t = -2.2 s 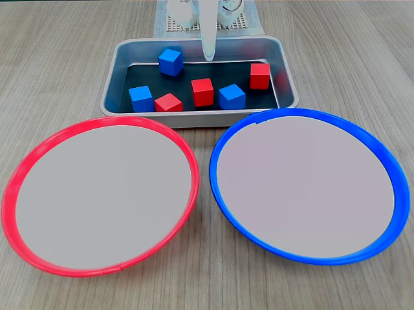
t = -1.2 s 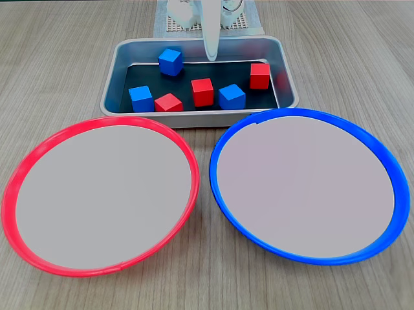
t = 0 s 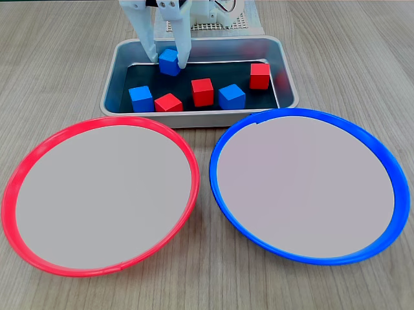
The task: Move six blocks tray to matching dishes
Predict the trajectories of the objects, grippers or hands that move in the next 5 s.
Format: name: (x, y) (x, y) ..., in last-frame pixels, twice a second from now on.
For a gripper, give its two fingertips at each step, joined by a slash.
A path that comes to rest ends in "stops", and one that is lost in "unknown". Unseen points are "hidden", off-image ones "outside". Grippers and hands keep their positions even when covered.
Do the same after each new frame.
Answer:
blue block: (171, 62) (273, 88) (308, 187) (310, 211) (310, 211) (310, 211) (311, 211) (312, 214) stops
blue block: (232, 98) (232, 98) (232, 98) (232, 98) (232, 98) (230, 83) (301, 100) (280, 182) (281, 183) stops
red block: (259, 76) (259, 76) (259, 76) (259, 76) (259, 76) (259, 76) (259, 76) (259, 76) (259, 76) (259, 76) (218, 110)
white robot gripper: (182, 68)/(155, 62) (290, 94)/(261, 79) (296, 105)/(281, 100) (271, 104)/(255, 97) (248, 102)/(224, 87) (235, 92)/(219, 77) (303, 87)/(287, 76) (274, 77)/(267, 74) (265, 79)/(262, 71) (256, 81)/(257, 68) (206, 100)/(213, 84)

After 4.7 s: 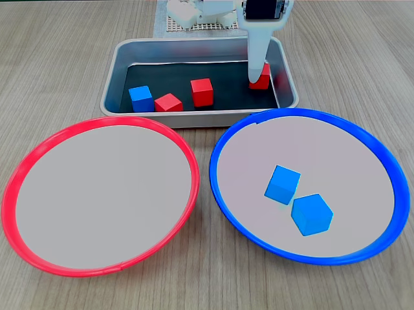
red block: (259, 76) (191, 133) (122, 190) (101, 217) (105, 220) (105, 220) (105, 220) (108, 220) (112, 219) (115, 219) (116, 219)
red block: (202, 92) (202, 92) (202, 92) (202, 92) (202, 92) (202, 91) (195, 77) (115, 155) (88, 193) (107, 189) (115, 188)
white robot gripper: (253, 82)/(255, 67) (174, 112)/(185, 96) (95, 142)/(116, 124) (130, 91)/(142, 80) (188, 72)/(189, 64) (197, 94)/(194, 81) (183, 78)/(189, 67) (82, 105)/(119, 100) (71, 110)/(111, 106) (135, 93)/(156, 85) (156, 97)/(181, 82)

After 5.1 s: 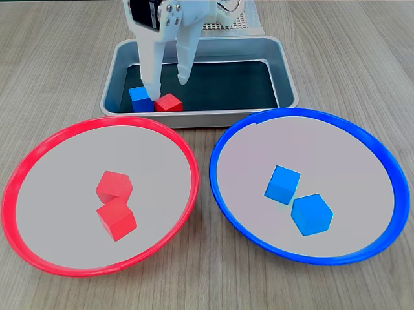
blue block: (283, 185) (283, 185) (283, 185) (283, 185) (283, 185) (283, 185) (283, 185) (283, 185) (286, 181) (288, 178) (288, 178)
blue block: (142, 100) (142, 100) (142, 100) (142, 100) (142, 100) (154, 92) (175, 78) (196, 64) (242, 148) (272, 198) (276, 199)
red block: (115, 188) (115, 188) (115, 188) (115, 188) (104, 193) (98, 197) stops
red block: (169, 107) (169, 107) (175, 104) (147, 135) (133, 177) (132, 198) stops
white robot gripper: (155, 101)/(183, 84) (142, 113)/(171, 96) (164, 113)/(182, 98) (129, 116)/(154, 105) (130, 87)/(142, 81) (154, 70)/(151, 62) (177, 73)/(166, 61) (201, 76)/(180, 59) (243, 76)/(229, 70) (252, 67)/(244, 66) (212, 45)/(211, 41)

